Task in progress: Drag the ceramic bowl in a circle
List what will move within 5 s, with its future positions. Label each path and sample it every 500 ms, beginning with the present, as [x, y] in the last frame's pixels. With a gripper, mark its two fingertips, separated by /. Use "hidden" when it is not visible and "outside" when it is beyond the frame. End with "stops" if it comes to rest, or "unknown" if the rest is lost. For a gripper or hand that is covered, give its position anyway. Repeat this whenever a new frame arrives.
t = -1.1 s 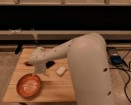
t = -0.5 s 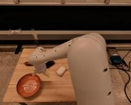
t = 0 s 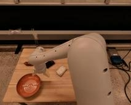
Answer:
orange ceramic bowl: [29, 86] [29, 86] [29, 86] [29, 85] [29, 85] [29, 84] [32, 82] [31, 84] [26, 88] [23, 90] [26, 81]
robot's right gripper: [48, 78]/[33, 77] [48, 78]/[33, 77] [48, 78]/[33, 77] [48, 77]/[33, 77] [48, 80]/[34, 81] [45, 82]/[38, 82] [42, 82]/[41, 82] [49, 84]/[48, 84] [42, 90]/[41, 90] [32, 88]/[31, 88] [37, 79]/[36, 79]

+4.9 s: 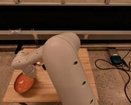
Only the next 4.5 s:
orange ceramic bowl: [24, 83] [34, 75] [40, 78] [36, 87] [28, 88] [26, 83] [33, 76] [34, 79] [34, 81] [34, 81]
robot's right gripper: [35, 81]/[34, 81] [45, 74]/[44, 74] [51, 78]/[51, 78] [48, 86]/[47, 87] [38, 87]/[37, 87] [36, 80]/[35, 80] [46, 75]/[40, 76] [52, 79]/[38, 80] [49, 80]/[34, 82] [50, 78]/[35, 80]

